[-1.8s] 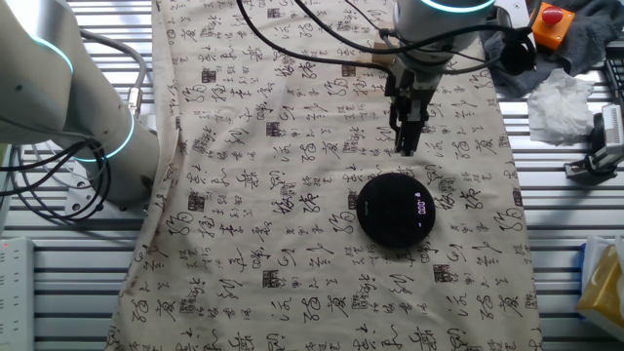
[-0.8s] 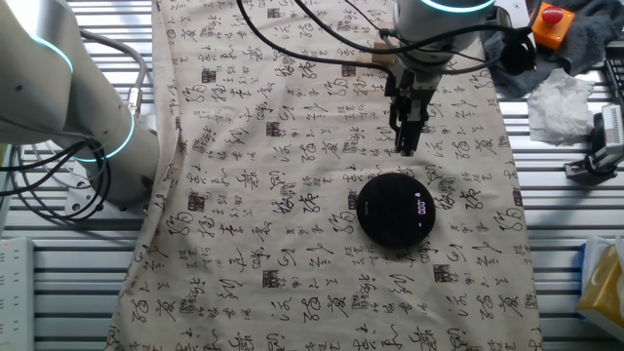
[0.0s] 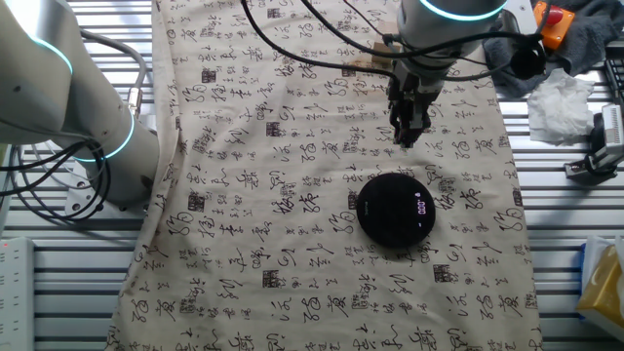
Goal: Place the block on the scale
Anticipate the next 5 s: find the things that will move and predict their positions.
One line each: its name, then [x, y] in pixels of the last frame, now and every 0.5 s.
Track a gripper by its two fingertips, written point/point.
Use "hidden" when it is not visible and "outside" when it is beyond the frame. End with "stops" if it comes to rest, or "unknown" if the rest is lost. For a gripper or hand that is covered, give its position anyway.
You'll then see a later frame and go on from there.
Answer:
gripper: [393, 110]/[398, 141] [396, 119]/[397, 131] [398, 124]/[398, 124] [403, 121]/[403, 121] [403, 120]/[403, 120] [408, 117]/[408, 117] stops

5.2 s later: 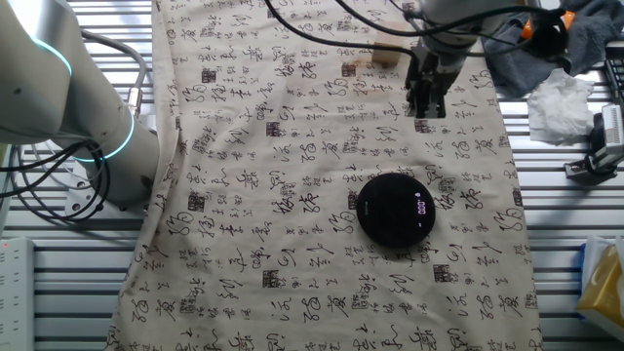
gripper: [412, 114]/[412, 114] [412, 114]/[412, 114] [412, 113]/[412, 113] [411, 112]/[411, 112] [411, 111]/[411, 111] [415, 103]/[415, 112] [414, 89]/[414, 109] [416, 84]/[415, 103] [419, 80]/[418, 99] [419, 75]/[419, 95] [422, 70]/[421, 89]

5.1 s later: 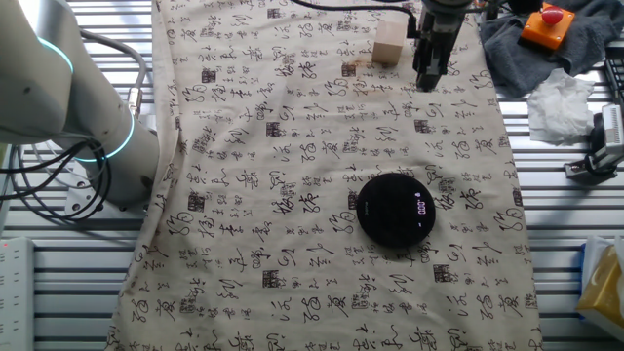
gripper: [422, 69]/[421, 88] [428, 64]/[426, 82] [433, 59]/[432, 76] [438, 57]/[436, 74] [437, 57]/[435, 75] [436, 58]/[435, 75] [436, 62]/[436, 71] stops

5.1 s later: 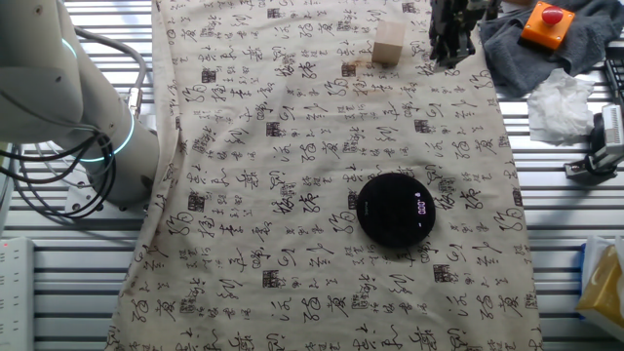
gripper: [433, 63]/[436, 71] [435, 62]/[438, 71] [434, 63]/[438, 71] [434, 61]/[437, 70] [432, 47]/[437, 64] [427, 34]/[430, 51] [421, 24]/[422, 41] [416, 13]/[418, 37] [409, 12]/[411, 37] [407, 11]/[409, 42] [405, 16]/[407, 47]

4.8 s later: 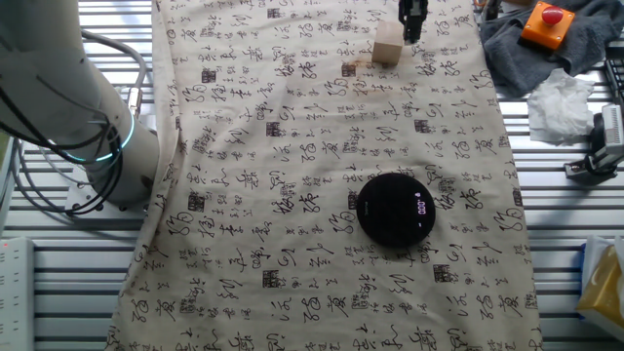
wooden block: [389, 43] [389, 43] [389, 43] [389, 43] [389, 43] [389, 43] [389, 43] [390, 43] [392, 42] [399, 38] [409, 52]
gripper: [405, 15]/[407, 46] [404, 18]/[404, 48] [407, 20]/[400, 50] [406, 19]/[400, 50] [405, 18]/[400, 48] [402, 23]/[398, 52] [399, 26]/[397, 54] [399, 30]/[399, 50] [400, 28]/[402, 48] [410, 25]/[414, 46] [418, 38]/[426, 61]

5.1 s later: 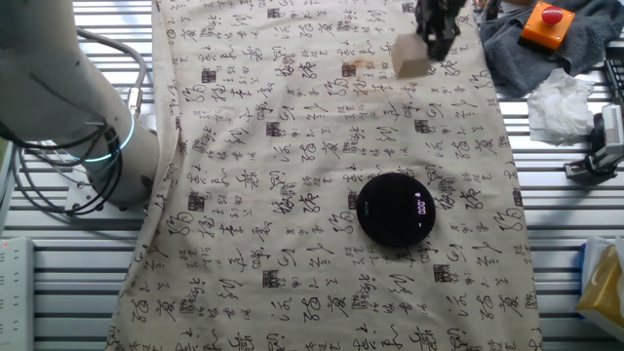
wooden block: [410, 56] [410, 74] [403, 98] [395, 123] [394, 127] [393, 126] [393, 125] [393, 124] [393, 124] [394, 130] [397, 144]
gripper: [420, 42]/[428, 65] [417, 62]/[427, 87] [406, 83]/[419, 109] [400, 106]/[414, 132] [401, 106]/[414, 133] [401, 106]/[413, 133] [403, 105]/[412, 133] [403, 106]/[410, 133] [403, 106]/[411, 133] [405, 109]/[412, 136] [407, 127]/[416, 155]

